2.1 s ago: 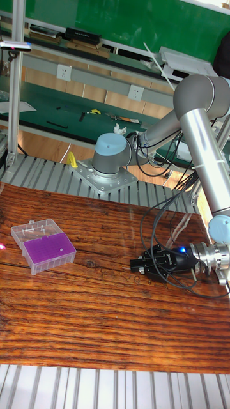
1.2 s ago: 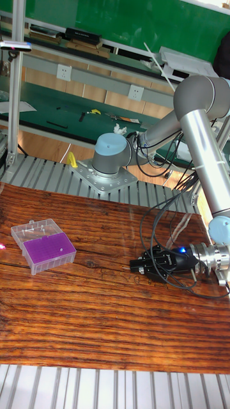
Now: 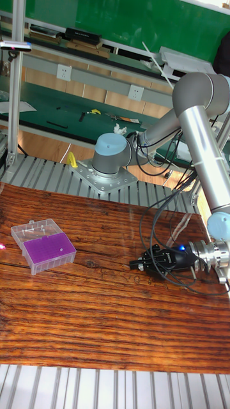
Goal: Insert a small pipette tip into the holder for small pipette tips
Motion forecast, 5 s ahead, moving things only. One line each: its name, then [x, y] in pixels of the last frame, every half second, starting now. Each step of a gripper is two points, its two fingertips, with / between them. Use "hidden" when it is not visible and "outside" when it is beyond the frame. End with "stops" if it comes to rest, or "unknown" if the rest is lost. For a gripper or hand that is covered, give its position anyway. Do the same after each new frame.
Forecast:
small clear pipette tip: [128, 267] [127, 265] [127, 263] [126, 261] [125, 262] [125, 260] [125, 258] [125, 257] [124, 255] [118, 250] [114, 248]
black two-finger gripper: [130, 265]/[130, 268] [129, 264]/[130, 266] [129, 262]/[129, 264] [128, 259]/[129, 262] [126, 260]/[128, 263] [126, 259]/[128, 261] [126, 257]/[128, 259] [127, 256]/[128, 258] [126, 254]/[127, 256] [119, 249]/[120, 252] [115, 247]/[117, 250]

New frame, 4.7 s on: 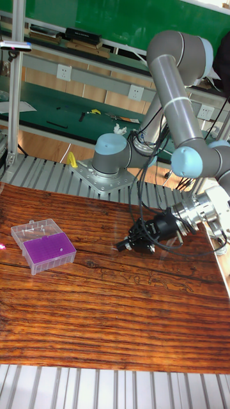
small clear pipette tip: [116, 249] [112, 247] [105, 245] [97, 241] [90, 239] [87, 238] [87, 236] [86, 234] [84, 234] [81, 235] [77, 236]
black two-finger gripper: [118, 248]/[119, 251] [114, 246]/[115, 249] [107, 243]/[109, 246] [99, 240]/[101, 242] [92, 238]/[94, 240] [89, 236]/[90, 238] [89, 234]/[89, 236] [88, 232]/[88, 234] [86, 232]/[86, 234] [82, 233]/[81, 235] [78, 234]/[77, 236]

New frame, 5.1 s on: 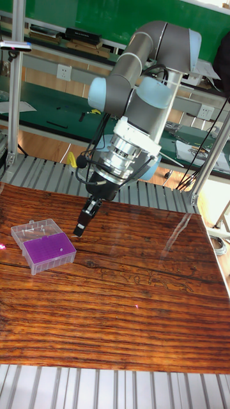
small clear pipette tip: [77, 236] [77, 238] [74, 238] [73, 239] [72, 242] [71, 244] [72, 245] [72, 245] [71, 245] [72, 246] [72, 247]
black two-finger gripper: [77, 234]/[76, 236] [78, 236]/[76, 237] [76, 236]/[74, 237] [74, 237]/[72, 238] [73, 240]/[71, 240] [73, 242]/[70, 242] [74, 243]/[71, 243] [74, 243]/[71, 243] [74, 244]/[70, 243] [74, 245]/[71, 244] [75, 246]/[71, 245]

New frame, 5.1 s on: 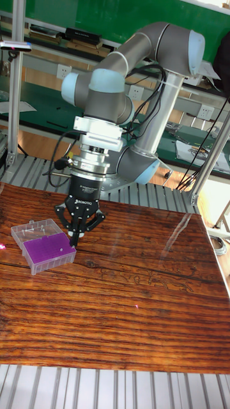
small clear pipette tip: [72, 248] [61, 243] [52, 241] [50, 244] [48, 247] [45, 249] [42, 252] [41, 252] [40, 253] [39, 254] [39, 252]
black two-finger gripper: [75, 246]/[72, 245] [64, 242]/[60, 242] [54, 240]/[51, 239] [52, 243]/[49, 242] [49, 246]/[46, 245] [47, 248]/[43, 248] [44, 251]/[41, 250] [43, 251]/[40, 251] [42, 252]/[39, 252] [41, 253]/[38, 252] [41, 251]/[37, 250]

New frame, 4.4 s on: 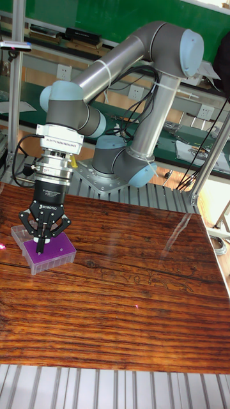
small clear pipette tip: [39, 254] [39, 252] [38, 250] [39, 250] [39, 249] [40, 249] [40, 250] [39, 250] [40, 244] [41, 241] [42, 241]
black two-finger gripper: [41, 253]/[38, 252] [41, 251]/[37, 250] [40, 249]/[37, 248] [41, 248]/[37, 248] [41, 248]/[38, 248] [42, 248]/[38, 247] [41, 248]/[38, 248] [41, 249]/[37, 248] [42, 243]/[38, 243] [43, 239]/[40, 239] [44, 239]/[40, 239]

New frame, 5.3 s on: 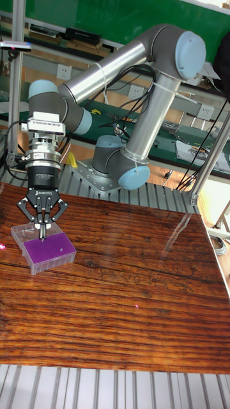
small clear pipette tip: [43, 241] [43, 240] [43, 243] [43, 246] [42, 249] [41, 251] [40, 252] [40, 253] stops
black two-finger gripper: [45, 239]/[41, 239] [45, 238]/[41, 239] [45, 241]/[41, 241] [45, 244]/[41, 244] [44, 247]/[41, 247] [43, 250]/[39, 250] [42, 250]/[38, 251] [41, 251]/[38, 252] stops

